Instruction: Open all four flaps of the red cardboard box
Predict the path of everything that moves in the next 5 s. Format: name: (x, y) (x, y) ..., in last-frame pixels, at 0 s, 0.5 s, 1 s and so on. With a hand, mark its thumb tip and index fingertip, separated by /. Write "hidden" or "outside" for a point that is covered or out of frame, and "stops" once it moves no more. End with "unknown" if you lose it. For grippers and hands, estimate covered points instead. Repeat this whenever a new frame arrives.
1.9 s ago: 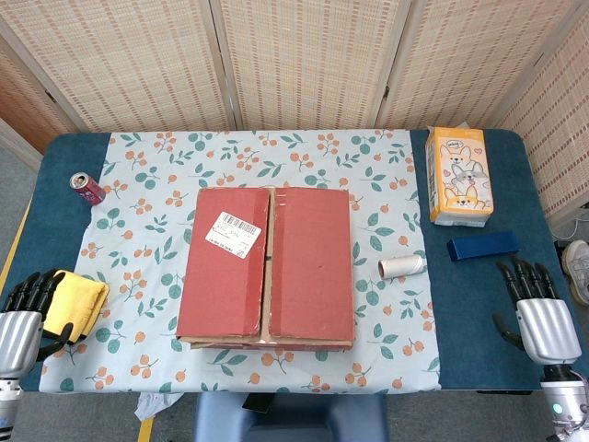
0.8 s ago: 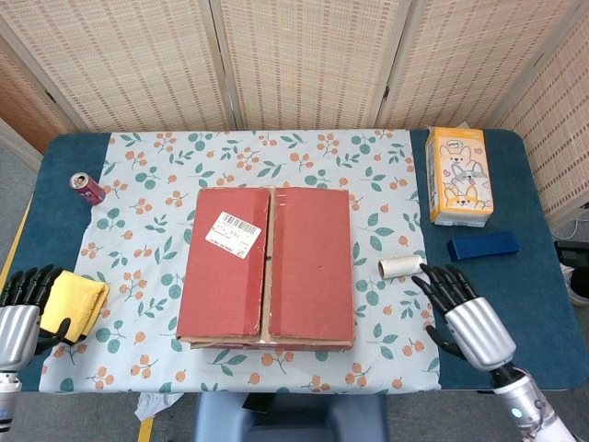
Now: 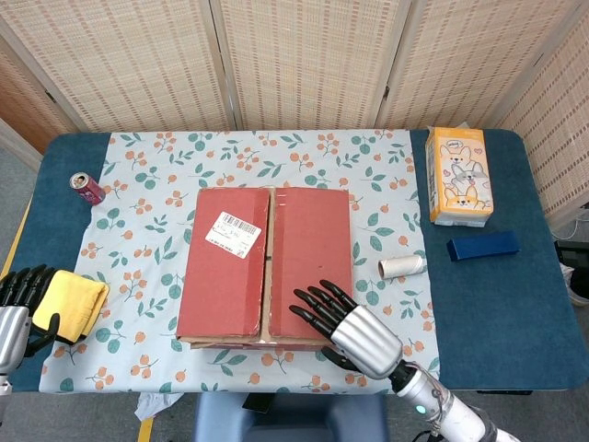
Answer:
red cardboard box: (267, 267) (267, 267) (267, 267) (268, 265) (286, 264) stops
left robot hand: (56, 314)/(53, 268) (54, 315)/(50, 269) (51, 315)/(47, 269) (48, 314)/(44, 268) (48, 313)/(44, 268) (59, 317)/(58, 271) (103, 327)/(107, 278) (150, 328)/(162, 278) (177, 334)/(194, 280) (197, 340)/(218, 285) (214, 341)/(237, 287)
right robot hand: (323, 349)/(290, 308) (300, 343)/(265, 303) (282, 336)/(247, 292) (287, 330)/(255, 281) (355, 321)/(341, 276) (428, 322)/(430, 278) (469, 314)/(479, 267) (480, 307)/(492, 258) (484, 301)/(498, 252) (488, 299)/(502, 248) (491, 296)/(505, 245)

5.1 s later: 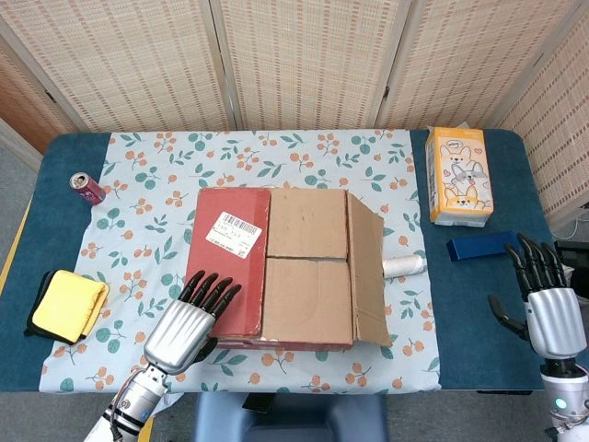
red cardboard box: (283, 267) (284, 264) (284, 263) (284, 263) (284, 262) (282, 262) (273, 262) (261, 265) (273, 266) stops
left robot hand: (217, 339)/(240, 286) (226, 332)/(247, 279) (230, 328)/(246, 270) (224, 327)/(237, 268) (214, 324)/(218, 262) (197, 313)/(198, 255) (169, 303)/(165, 248) (120, 295)/(112, 242) (80, 315)/(60, 260) (58, 319)/(28, 264) (54, 319)/(21, 265)
right robot hand: (491, 296)/(505, 244) (491, 296)/(506, 243) (491, 296)/(506, 244) (491, 299)/(505, 246) (491, 300)/(504, 249) (491, 301)/(504, 250) (488, 302)/(499, 250) (477, 301)/(485, 249) (419, 282)/(410, 228) (363, 250)/(347, 198) (329, 260)/(306, 211)

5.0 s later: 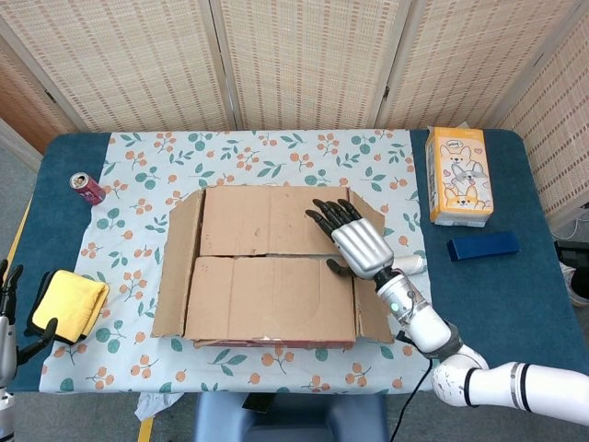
red cardboard box: (273, 266) (273, 266) (273, 265) (274, 261) (274, 250) (274, 241) (274, 262) stops
left robot hand: (54, 319)/(21, 265) (51, 320)/(18, 267) (45, 320)/(10, 267) (40, 314)/(3, 262) (32, 311)/(0, 260) (21, 306)/(0, 257) (17, 304)/(0, 256) (13, 301)/(0, 253) stops
right robot hand: (329, 261)/(306, 212) (329, 255)/(305, 205) (324, 240)/(303, 183) (323, 205)/(307, 144) (321, 162)/(311, 104) (331, 139)/(327, 81) (317, 174)/(310, 123) (317, 211)/(320, 197) (319, 250)/(320, 242) (318, 264)/(319, 251) (322, 270)/(319, 252)

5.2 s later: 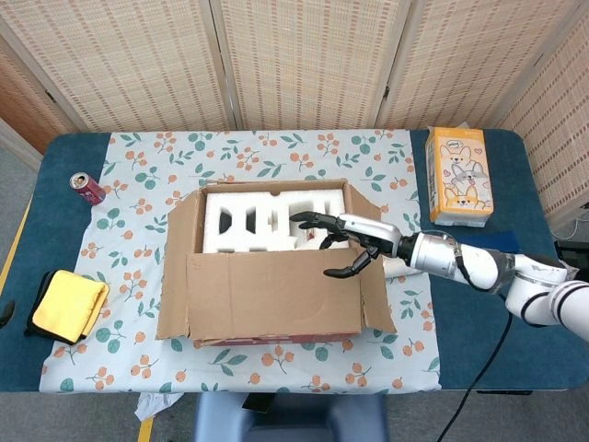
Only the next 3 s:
red cardboard box: (274, 262) (274, 262) (274, 262) (275, 276) (275, 294) (275, 287) (275, 279)
left robot hand: (13, 300)/(0, 252) (12, 299)/(0, 251) (11, 299)/(0, 251) (16, 298)/(0, 250) (25, 298)/(2, 250) (33, 303)/(9, 252) (41, 308)/(15, 254)
right robot hand: (324, 273)/(319, 252) (334, 290)/(325, 271) (344, 322)/(334, 298) (356, 355)/(347, 328) (381, 359)/(374, 329) (417, 326)/(410, 286) (454, 294)/(445, 243)

